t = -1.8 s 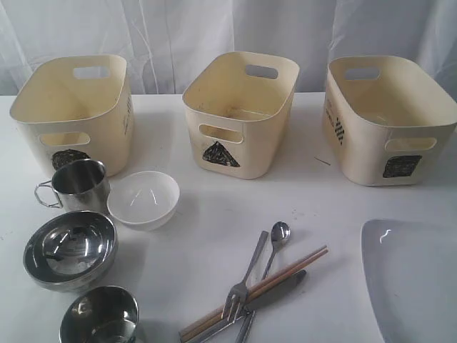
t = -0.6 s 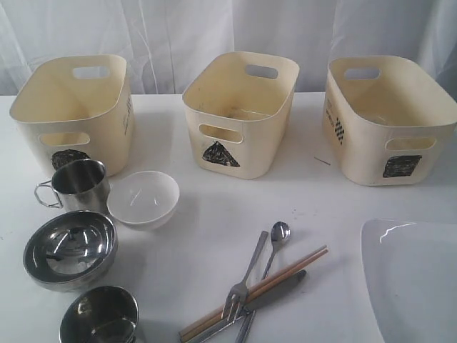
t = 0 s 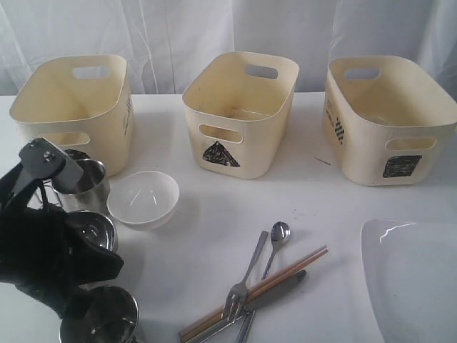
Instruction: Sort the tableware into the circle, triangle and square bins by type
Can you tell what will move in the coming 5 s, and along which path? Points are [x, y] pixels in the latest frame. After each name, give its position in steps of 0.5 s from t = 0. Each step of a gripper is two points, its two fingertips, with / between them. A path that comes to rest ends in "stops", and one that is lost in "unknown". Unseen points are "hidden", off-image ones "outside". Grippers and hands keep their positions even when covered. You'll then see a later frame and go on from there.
steel mug with flat handle: [101, 323] [108, 324] [114, 325] [114, 326] [102, 322] [108, 307] [46, 106] [49, 31] [70, 63] [82, 103] [90, 106]
robot's left gripper: [117, 257]/[119, 258] [113, 227]/[135, 256] [125, 281]/[134, 306] [121, 281]/[131, 312] [123, 303]/[123, 326] [122, 286]/[125, 298] [37, 60]/[47, 71] outside/[26, 0] [56, 57]/[66, 58] [62, 94]/[90, 98] [36, 45]/[68, 49]

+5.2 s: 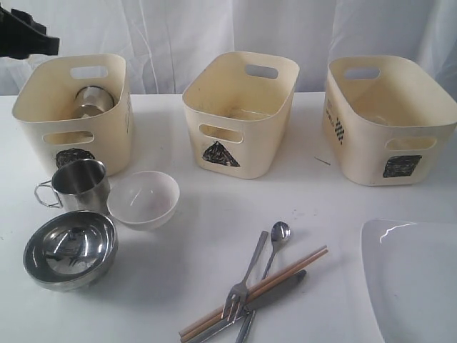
steel mug with wire handle: [80, 188] [80, 188] [80, 188] [80, 188] [82, 188] [81, 189] [78, 190] [69, 163] [38, 48] [55, 19] [74, 86]
steel bowl: [71, 251] [71, 251] [71, 251] [71, 251] [71, 251] [71, 251] [71, 251] [69, 262] [66, 273] stops
robot's left gripper: [15, 23]/[49, 27] outside/[22, 114] [21, 182]/[55, 174] [42, 198]/[72, 184] [47, 197]/[74, 182] [48, 198]/[75, 182] [57, 195]/[68, 190] [52, 182]/[63, 178] outside [41, 2]/[53, 3] [69, 63]/[97, 67]

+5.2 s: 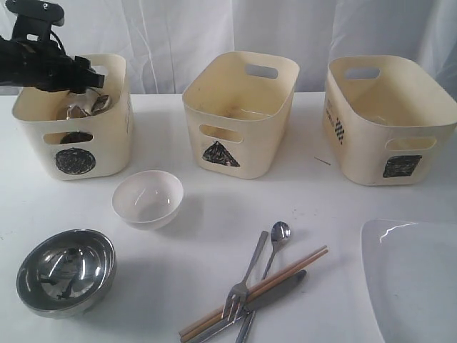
steel mug with wire handle: [82, 113] [79, 129] stops
steel bowl: [66, 273] [66, 273] [66, 273] [66, 279] [52, 205] [43, 63] [63, 51] [63, 91] [64, 94] stops
robot's left gripper: [62, 66]/[101, 70] [11, 120]/[53, 127] [52, 228]/[76, 250] [59, 271]/[79, 289] [23, 256]/[33, 267] outside [48, 45]/[64, 51] [31, 37]/[69, 45] [0, 70]/[43, 63] [62, 178]/[97, 161] [108, 202]/[140, 197]

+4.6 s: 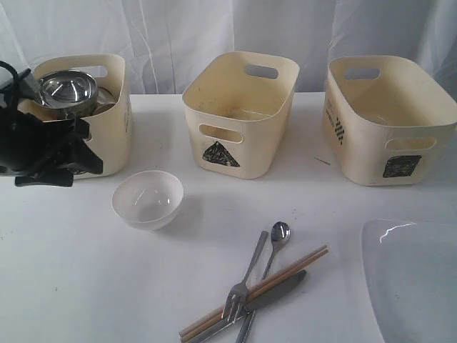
white bowl: [148, 199] [148, 199] [135, 204] [129, 152] [25, 1] [45, 36] [66, 71] [86, 106] stops
robot's left gripper: [73, 182]/[107, 164] [109, 208]/[140, 203] [117, 213]/[130, 211] [109, 147]/[114, 147] outside [51, 18]/[59, 19] [55, 50]/[89, 58] outside outside outside outside

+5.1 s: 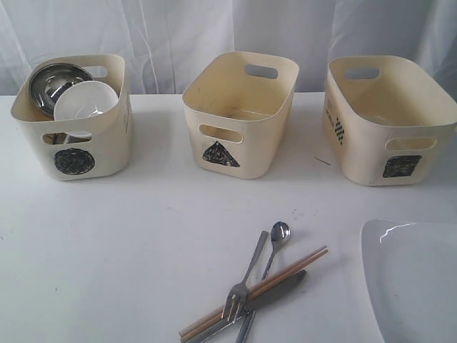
robot's right gripper: outside outside outside outside outside outside outside outside [368, 123]/[368, 123] [250, 232]/[250, 232] [227, 288]/[254, 279]

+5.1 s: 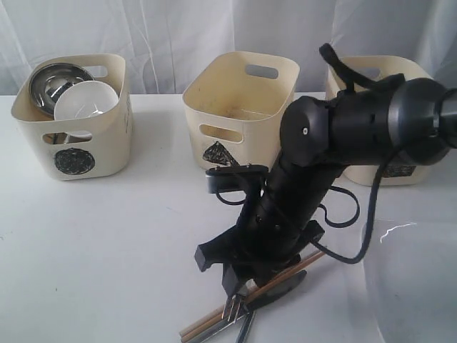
steel fork: [244, 281] [238, 281] [232, 280] [219, 276] [216, 274] [237, 269] [268, 260] [271, 261] stops
wooden chopsticks: [253, 294] [254, 295] [254, 297] [254, 297] [254, 297] [255, 294] [262, 294] [262, 294] [262, 294] [263, 295] [261, 299]
steel knife: [250, 306] [250, 308] [249, 310] [249, 310] [249, 310] [249, 310] [249, 310] [249, 310] [249, 311] [248, 314] [252, 319]
robot's right gripper: [225, 291]/[254, 282] [219, 285]/[248, 282] [217, 283]/[241, 282] [215, 268]/[228, 268] [217, 252]/[228, 247] [216, 249]/[226, 244] [238, 245]/[243, 242] [235, 243]/[238, 240] [248, 271]/[266, 255] [261, 277]/[281, 260] [265, 262]/[266, 261]

